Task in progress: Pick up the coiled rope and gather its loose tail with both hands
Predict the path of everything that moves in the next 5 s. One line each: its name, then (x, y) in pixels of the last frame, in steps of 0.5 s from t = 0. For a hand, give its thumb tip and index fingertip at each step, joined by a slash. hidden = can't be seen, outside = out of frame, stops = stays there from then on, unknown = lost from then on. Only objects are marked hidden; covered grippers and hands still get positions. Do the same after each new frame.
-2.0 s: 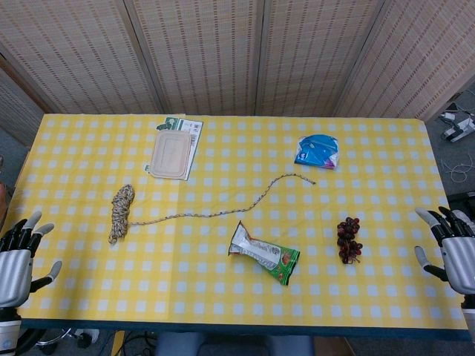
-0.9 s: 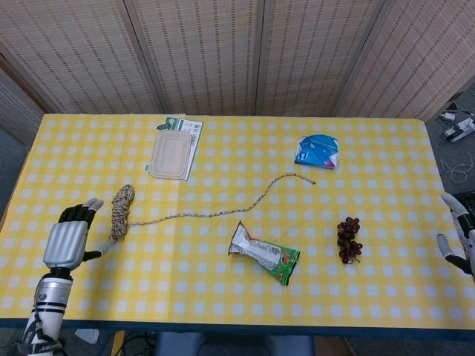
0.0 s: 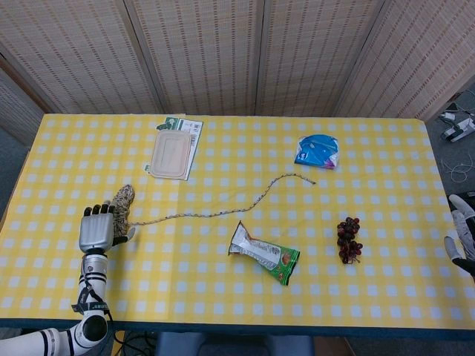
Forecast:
coiled speckled rope: (122, 211) (122, 211) (122, 208) (137, 210) stops
left robot hand: (134, 228)/(114, 202) (134, 228)/(114, 205) (130, 228)/(115, 201) (139, 227)/(131, 200) (133, 233)/(131, 201) (118, 227)/(117, 191) (131, 225)/(127, 193) (137, 220)/(128, 196) (138, 218)/(128, 197) (125, 218)/(122, 198) (127, 217)/(123, 198)
right robot hand: (447, 237)/(450, 196) (449, 238)/(453, 197) (452, 239)/(456, 197) (453, 238)/(457, 196) (454, 239)/(459, 197) (455, 240)/(461, 198) (457, 241)/(464, 199) stops

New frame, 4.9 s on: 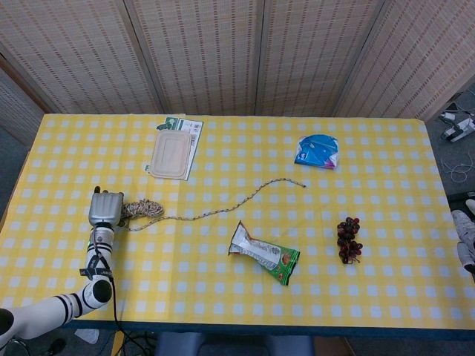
coiled speckled rope: (137, 211) (139, 208) (140, 201) (146, 188) (154, 179) (159, 180) (160, 184) (156, 188) (154, 190) (151, 191) (151, 192)
left robot hand: (126, 217)/(122, 198) (131, 215)/(126, 198) (137, 210)/(128, 196) (142, 198)/(133, 187) (151, 191)/(140, 178) (156, 192)/(145, 177) (157, 196)/(145, 179) (153, 199)/(141, 183) (151, 201)/(140, 185) (148, 202)/(136, 186) (147, 203)/(135, 187)
right robot hand: (459, 243)/(467, 200) (462, 244)/(470, 201) (460, 242)/(468, 200) (438, 238)/(438, 199) (384, 225)/(375, 204) (320, 205)/(310, 193) (279, 193)/(270, 185) (262, 191)/(257, 187) (255, 194)/(249, 187) stops

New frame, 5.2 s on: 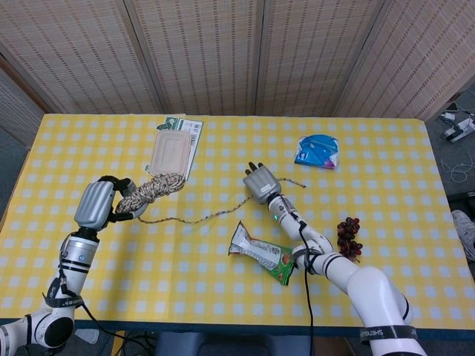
coiled speckled rope: (151, 192) (150, 192) (149, 192) (148, 192) (143, 183) (146, 172) (173, 189) (202, 213) (212, 217) (201, 195) (186, 169)
left robot hand: (147, 203)/(135, 188) (146, 204)/(134, 188) (145, 204)/(134, 189) (144, 203)/(133, 188) (140, 195)/(128, 181) (144, 185)/(131, 172) (168, 199)/(157, 183) (194, 223)/(186, 205) (202, 228)/(196, 208) (190, 209)/(184, 190) (176, 184)/(168, 166)
right robot hand: (252, 192)/(247, 186) (253, 192)/(249, 187) (254, 192)/(250, 188) (255, 190)/(251, 186) (252, 187)/(248, 182) (237, 188)/(232, 181) (206, 181)/(200, 173) (198, 153)/(193, 145) (213, 153)/(208, 145) (230, 167)/(225, 159) (229, 193)/(223, 186)

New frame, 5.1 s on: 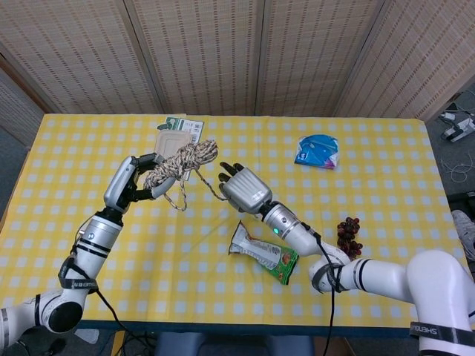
coiled speckled rope: (183, 164) (161, 145) (153, 151) (167, 171) (184, 197) (197, 205) (193, 194) (182, 178) (172, 169) (163, 165) (160, 163)
left robot hand: (174, 179)/(165, 161) (155, 158)/(142, 145) (149, 162)/(136, 149) (164, 182)/(152, 166) (183, 205)/(173, 186) (192, 216)/(185, 195) (185, 204)/(177, 185) (175, 188)/(165, 169) (168, 177)/(155, 159) (162, 173)/(148, 154) (158, 173)/(145, 153)
right robot hand: (228, 199)/(222, 192) (219, 222)/(213, 217) (204, 224)/(198, 220) (182, 202)/(175, 199) (177, 179)/(170, 173) (190, 165)/(184, 158) (206, 165)/(201, 157) (211, 179)/(206, 171) (211, 192)/(203, 182) (226, 191)/(211, 168) (249, 183)/(226, 139)

